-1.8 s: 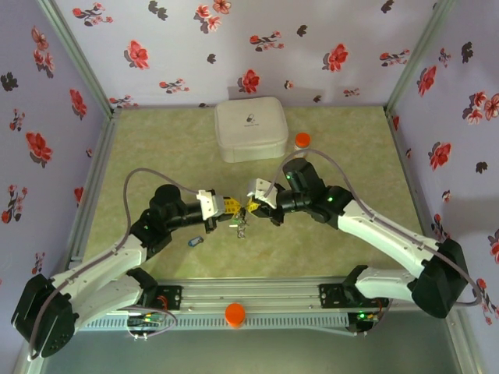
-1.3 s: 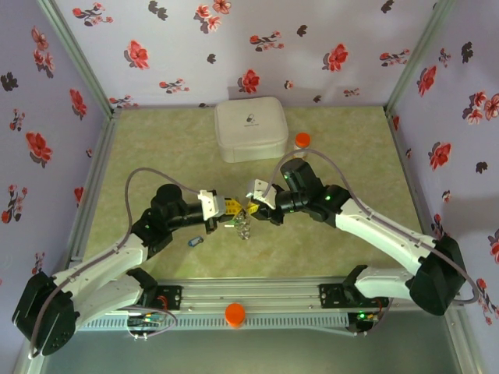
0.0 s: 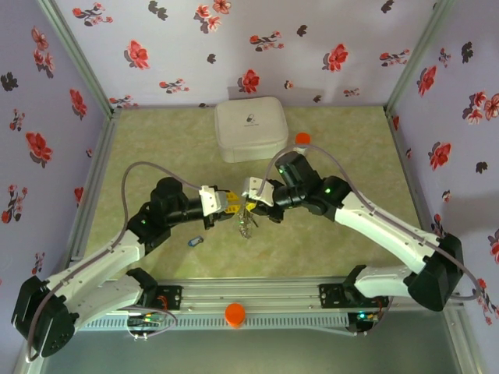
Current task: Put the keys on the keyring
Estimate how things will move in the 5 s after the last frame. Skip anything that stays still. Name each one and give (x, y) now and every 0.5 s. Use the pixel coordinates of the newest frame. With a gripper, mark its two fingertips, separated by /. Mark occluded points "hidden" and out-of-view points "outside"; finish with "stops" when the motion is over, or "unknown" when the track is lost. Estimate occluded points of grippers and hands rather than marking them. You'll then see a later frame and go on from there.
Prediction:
key with green tag: (242, 222) (240, 222) (238, 221) (237, 222) (238, 223) (239, 224) (234, 225) (233, 225) (237, 223) (241, 222) (246, 221)
black-headed key: (253, 221) (251, 221) (250, 221) (249, 219) (249, 214) (249, 209) stops

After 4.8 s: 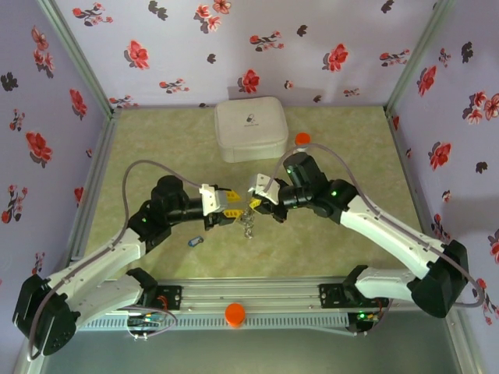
key with green tag: (244, 221) (250, 222) (253, 222) (251, 222) (249, 221) (247, 219) (247, 219) (252, 222) (253, 226) (252, 224) (248, 221)

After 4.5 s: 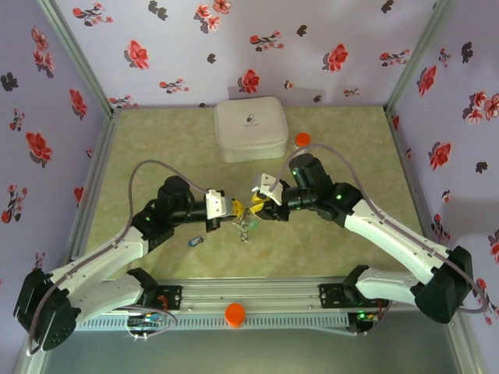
key with green tag: (252, 224) (248, 221) (245, 218) (242, 216) (242, 222) (238, 225) (238, 224) (245, 221) stops

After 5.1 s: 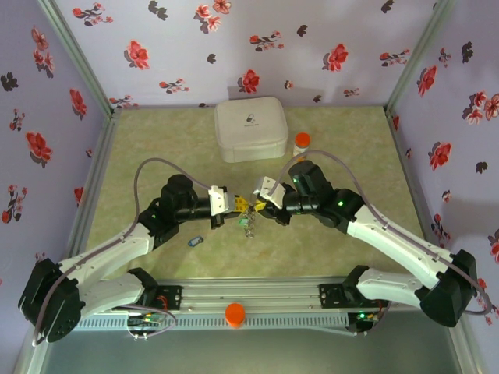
metal keyring plate with small rings: (249, 217) (248, 217) (247, 216) (247, 214) (246, 213) (247, 213) (247, 215) (247, 212) (248, 210) (249, 207) (236, 199)
key with green tag: (242, 221) (241, 221) (242, 220) (244, 219) (246, 218) (247, 217) (250, 218) (254, 218) (250, 217) (241, 218) (227, 205)
black-headed key: (252, 209) (253, 208) (253, 207) (252, 207) (251, 206) (251, 205) (252, 204) (252, 201) (254, 198) (252, 194) (238, 190)
robot's left gripper: (248, 206)/(248, 206) (248, 206)/(248, 206) (248, 207)/(248, 207) (249, 203)/(249, 203) (249, 202)/(249, 202) (249, 202)/(249, 202) (249, 202)/(249, 202) (248, 200)/(248, 200) (246, 200)/(246, 200) (233, 180)/(245, 203) (154, 153)/(185, 157)
robot's right gripper: (257, 207)/(257, 204) (255, 207)/(255, 206) (258, 208)/(260, 200) (253, 215)/(257, 205) (250, 214)/(254, 203) (252, 206)/(255, 199) (249, 209)/(252, 200) (252, 204)/(252, 203) (258, 199)/(258, 198) (260, 192)/(260, 191) (225, 184)/(226, 183)

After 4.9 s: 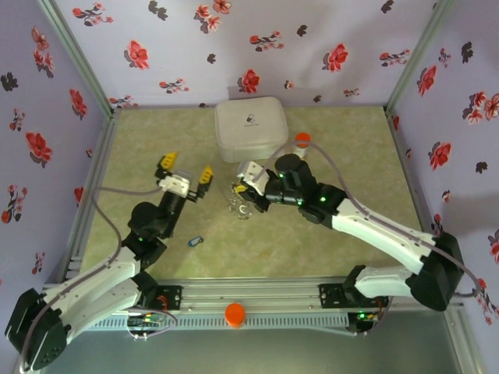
key with green tag: (233, 207) (210, 200) (200, 193) (210, 189) (210, 189) hidden hidden hidden hidden hidden hidden
black-headed key: (237, 189) (241, 192) (251, 201) (267, 214) stops
robot's left gripper: (179, 153)/(207, 165) (135, 162)/(165, 160) (146, 167)/(176, 166) (151, 167)/(182, 167) (161, 166)/(192, 167) (200, 175)/(223, 178) (216, 202)/(230, 203) (224, 207)/(236, 210) (231, 209)/(239, 211) (232, 211)/(236, 212) (233, 212)/(235, 212)
robot's right gripper: (237, 188)/(238, 187) (224, 180)/(225, 179) (259, 201)/(259, 200) (271, 209)/(272, 206) (274, 204)/(279, 195) (263, 201)/(269, 197) (263, 208)/(267, 208) stops

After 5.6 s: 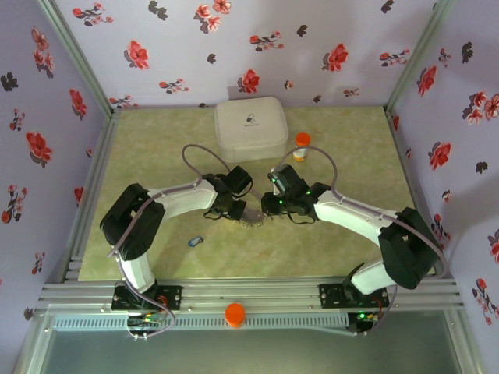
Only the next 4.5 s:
metal keyring plate with small rings: (245, 206) (245, 195) (245, 184) (243, 189) (244, 195) (248, 196) (243, 187) (237, 181) stops
black-headed key: (268, 214) (265, 203) (263, 192) (260, 200) (263, 209) (269, 216) (263, 204) (256, 185) stops
robot's left gripper: (233, 213)/(233, 213) (234, 191)/(234, 191) (236, 179)/(236, 179) (238, 180)/(238, 180) (235, 181)/(235, 181) (238, 185)/(238, 185) (234, 175)/(234, 175) (231, 174)/(231, 174) (231, 174)/(231, 174) (235, 175)/(235, 175)
robot's right gripper: (265, 205)/(269, 205) (266, 201)/(270, 201) (266, 190)/(269, 190) (256, 190)/(259, 189) (265, 184)/(268, 182) (265, 188)/(268, 185) (268, 185)/(272, 180) (256, 194)/(261, 189) (249, 181)/(255, 177) (247, 198)/(253, 188)

